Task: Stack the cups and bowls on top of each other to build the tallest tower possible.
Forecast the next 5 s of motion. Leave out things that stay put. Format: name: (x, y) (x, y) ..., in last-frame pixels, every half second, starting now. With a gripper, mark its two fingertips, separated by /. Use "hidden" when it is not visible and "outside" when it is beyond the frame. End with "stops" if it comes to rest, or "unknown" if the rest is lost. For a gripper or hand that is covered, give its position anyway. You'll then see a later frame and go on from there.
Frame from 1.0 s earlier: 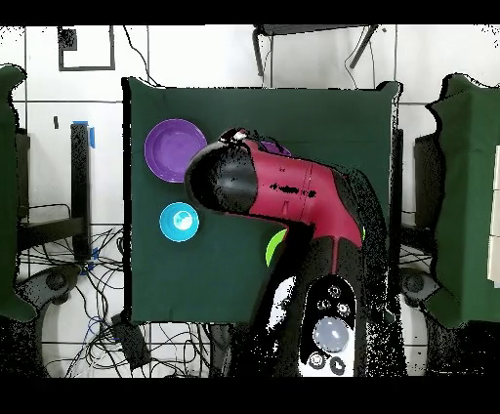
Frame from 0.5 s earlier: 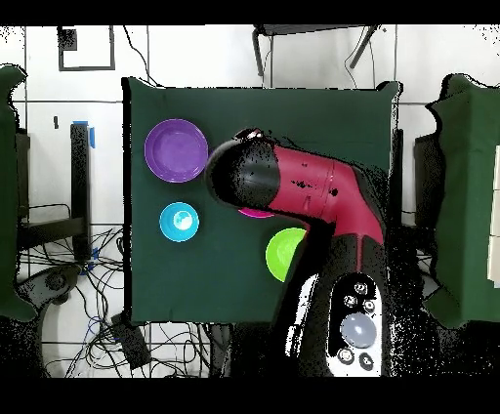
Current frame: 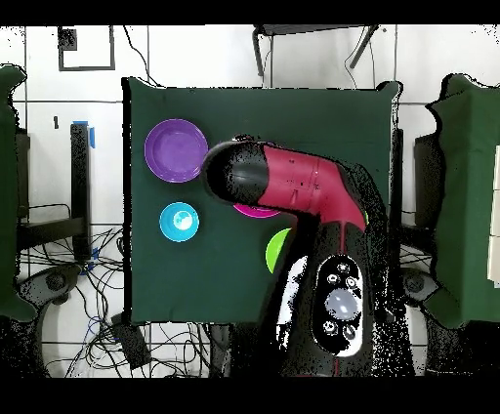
gripper: (254, 149)/(268, 162) (229, 156)/(242, 167) (206, 158)/(219, 169) (181, 163)/(193, 175) (161, 177)/(173, 187) (170, 184)/(181, 194) (178, 184)/(189, 194) (181, 187)/(191, 198) (175, 194)/(184, 206) (177, 205)/(185, 217) (175, 212)/(183, 224)

